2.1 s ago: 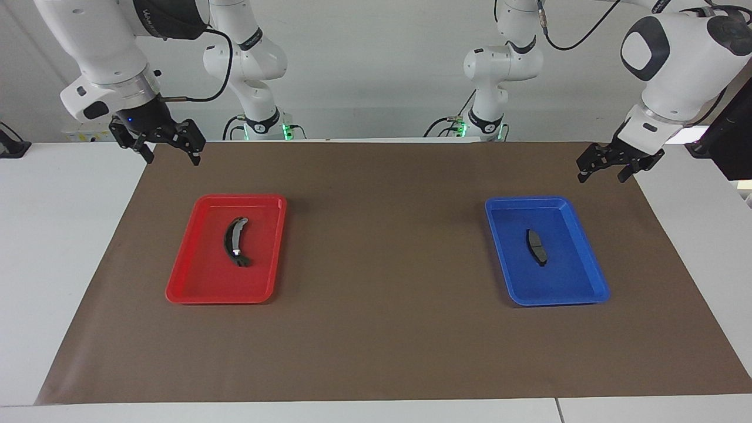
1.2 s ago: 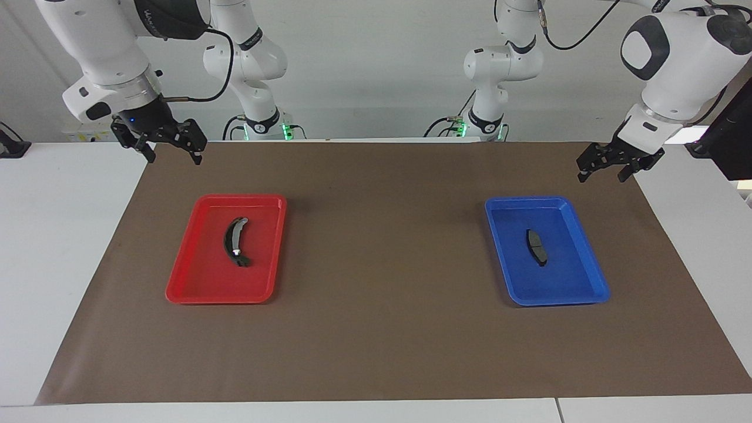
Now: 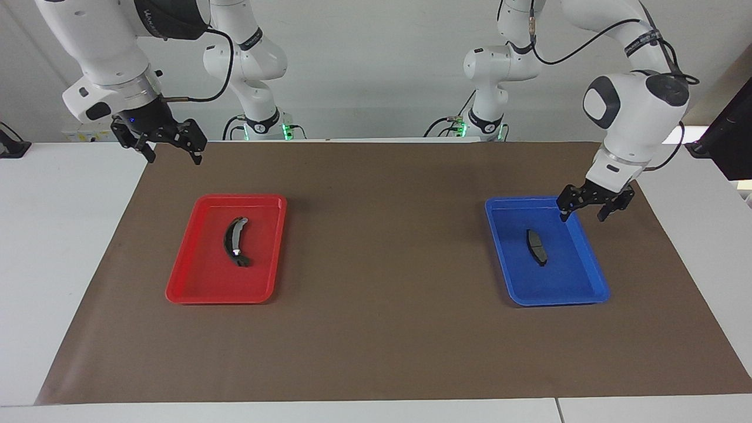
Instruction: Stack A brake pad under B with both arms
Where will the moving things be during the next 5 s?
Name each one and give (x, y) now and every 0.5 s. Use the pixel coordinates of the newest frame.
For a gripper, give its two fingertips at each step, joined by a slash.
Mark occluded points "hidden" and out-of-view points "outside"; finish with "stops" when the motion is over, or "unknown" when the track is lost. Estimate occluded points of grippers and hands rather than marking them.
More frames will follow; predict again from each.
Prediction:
small dark brake pad: (536, 247) (536, 247) (536, 247) (536, 247) (538, 247) (538, 244) (502, 243) (435, 243) (412, 255) (402, 255) (399, 254)
curved black and grey brake shoe: (236, 241) (236, 241) (236, 241) (236, 241) (236, 241) (236, 241) (236, 241) (236, 241) (236, 240) (248, 235) (272, 234)
robot's left gripper: (565, 221)/(600, 220) (545, 249)/(577, 248) (536, 253)/(566, 252) (531, 250)/(560, 248) (536, 251)/(550, 250) (536, 248)/(549, 247) (500, 246)/(514, 246) (429, 245)/(443, 245) (400, 260)/(413, 260) (396, 260)/(409, 259) (389, 256)/(408, 255)
robot's right gripper: (153, 159)/(196, 161) (150, 159)/(193, 161) (152, 168)/(194, 170) (176, 197)/(216, 196) (200, 225)/(237, 221) (211, 236)/(245, 231) (214, 240)/(246, 235) (220, 243)/(246, 239) (226, 243)/(241, 241) (236, 234)/(252, 234) (259, 231)/(275, 230)

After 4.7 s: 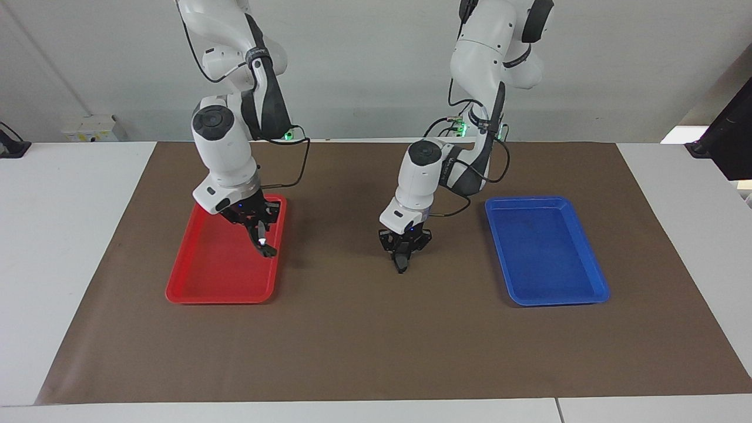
curved black and grey brake shoe: (261, 233) (282, 235) (321, 239) (379, 246) (396, 248) stops
robot's left gripper: (393, 258)/(406, 258) (390, 253)/(420, 251) (464, 249)/(499, 249) (543, 228)/(581, 232) (576, 194)/(616, 198) (583, 187)/(622, 190) (586, 185)/(625, 188) (585, 185)/(624, 188) (582, 185)/(622, 188) (583, 181)/(622, 184) (581, 182)/(620, 182)
robot's right gripper: (250, 230)/(266, 229) (260, 233)/(277, 232) (305, 232)/(321, 232) (369, 242)/(384, 243) (383, 242)/(397, 243) (383, 243)/(397, 245) (383, 247)/(397, 248) (383, 248)/(398, 248) (385, 249)/(399, 249) (382, 246)/(407, 247) (352, 249)/(386, 252)

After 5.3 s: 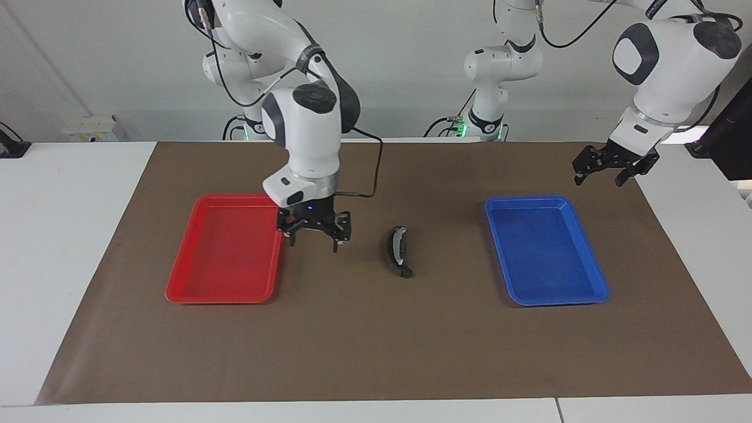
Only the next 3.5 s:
robot's right gripper: (291, 243)/(331, 250) (212, 199)/(254, 207) (152, 159)/(196, 164) (142, 147)/(184, 153) (142, 150)/(185, 156) (147, 150)/(190, 155) (150, 147)/(193, 152) (158, 147)/(201, 150)

